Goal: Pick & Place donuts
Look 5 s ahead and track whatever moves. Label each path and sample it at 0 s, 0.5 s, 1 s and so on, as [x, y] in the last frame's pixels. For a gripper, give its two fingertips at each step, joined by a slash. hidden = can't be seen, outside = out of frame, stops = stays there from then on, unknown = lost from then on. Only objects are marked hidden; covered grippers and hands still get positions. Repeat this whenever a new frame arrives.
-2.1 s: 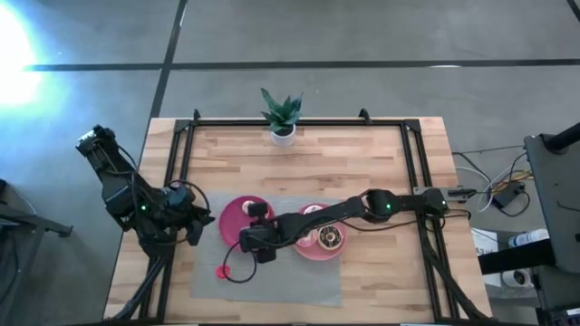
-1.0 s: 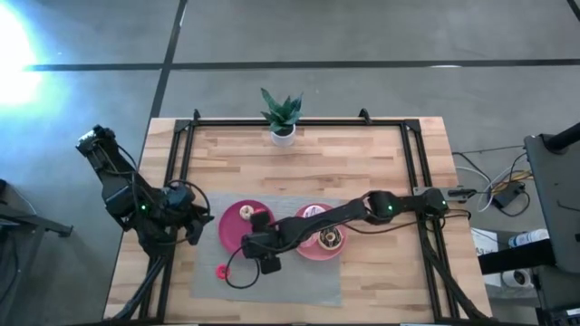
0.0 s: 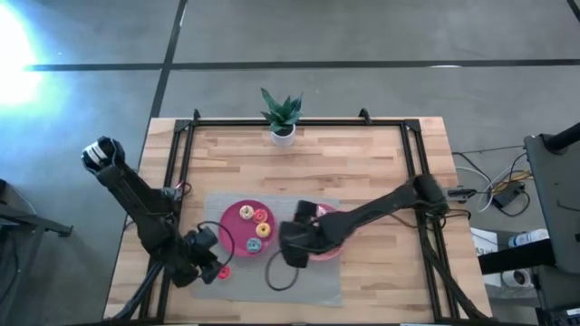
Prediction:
small red donut: [223, 272] [223, 272] [225, 273] [227, 275] [228, 275] [235, 251] [242, 239] stops
robot's left gripper: [218, 261]/[221, 266] [216, 267]/[220, 271] [221, 271]/[225, 276] [224, 269]/[228, 274] [228, 273]/[230, 276] [234, 259]/[234, 259] [242, 237]/[242, 237] [241, 237]/[244, 240] [240, 236]/[244, 241] [241, 233]/[244, 239] [244, 220]/[245, 226]
robot's right gripper: [287, 237]/[290, 224] [304, 239]/[309, 226] [304, 237]/[310, 225] [304, 237]/[310, 225] [304, 237]/[310, 224] [305, 237]/[310, 224] [304, 235]/[310, 223] [304, 233]/[310, 221] [304, 233]/[310, 221] [298, 237]/[302, 225] [301, 221]/[306, 208]

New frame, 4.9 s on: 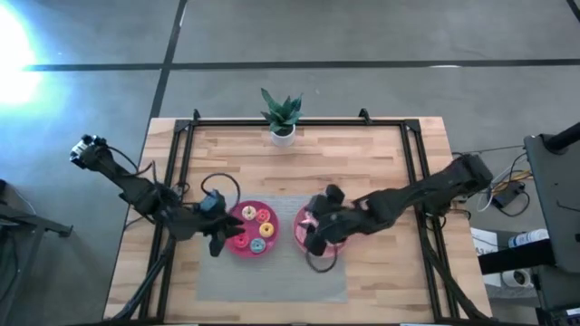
robot's left gripper: [241, 223]/[243, 229] [253, 212]/[249, 217] [222, 183]/[218, 188] [218, 193]/[214, 198] [227, 203]/[226, 206] [223, 210]/[219, 213] stops
robot's right gripper: [298, 224]/[304, 211] [293, 245]/[294, 232] [331, 212]/[334, 204] [357, 203]/[353, 191] [363, 198]/[359, 187] [354, 205]/[353, 193] [351, 208]/[351, 197] [365, 196]/[363, 184] [386, 225]/[378, 211] [372, 211]/[368, 197] [370, 212]/[366, 198]

